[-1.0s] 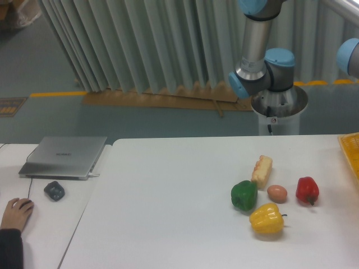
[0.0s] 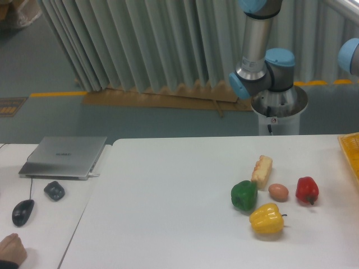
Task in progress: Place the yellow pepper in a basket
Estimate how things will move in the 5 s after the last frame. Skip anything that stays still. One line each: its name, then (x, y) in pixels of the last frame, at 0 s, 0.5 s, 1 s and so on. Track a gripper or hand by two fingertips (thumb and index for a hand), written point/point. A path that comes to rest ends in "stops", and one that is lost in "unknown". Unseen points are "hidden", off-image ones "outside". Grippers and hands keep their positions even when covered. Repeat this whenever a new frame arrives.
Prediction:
human hand: (9, 237)/(15, 234) (9, 234)/(13, 237) (6, 240)/(11, 241) (3, 242)/(9, 243) outside outside outside outside outside outside outside
gripper: outside outside outside outside outside outside (343, 201)/(312, 183) (295, 213)/(279, 192) (277, 216)/(266, 193) (278, 228)/(266, 205) (280, 234)/(267, 211)

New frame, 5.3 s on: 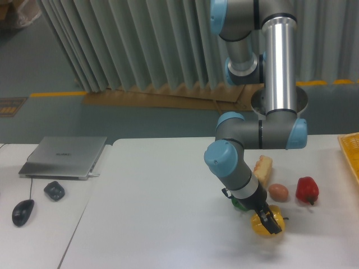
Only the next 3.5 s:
yellow bell pepper: (268, 221) (283, 211) (323, 194) hidden hidden hidden hidden hidden
gripper: (279, 233)/(271, 218) (281, 225)/(278, 220) (335, 197)/(328, 193) outside outside outside outside outside

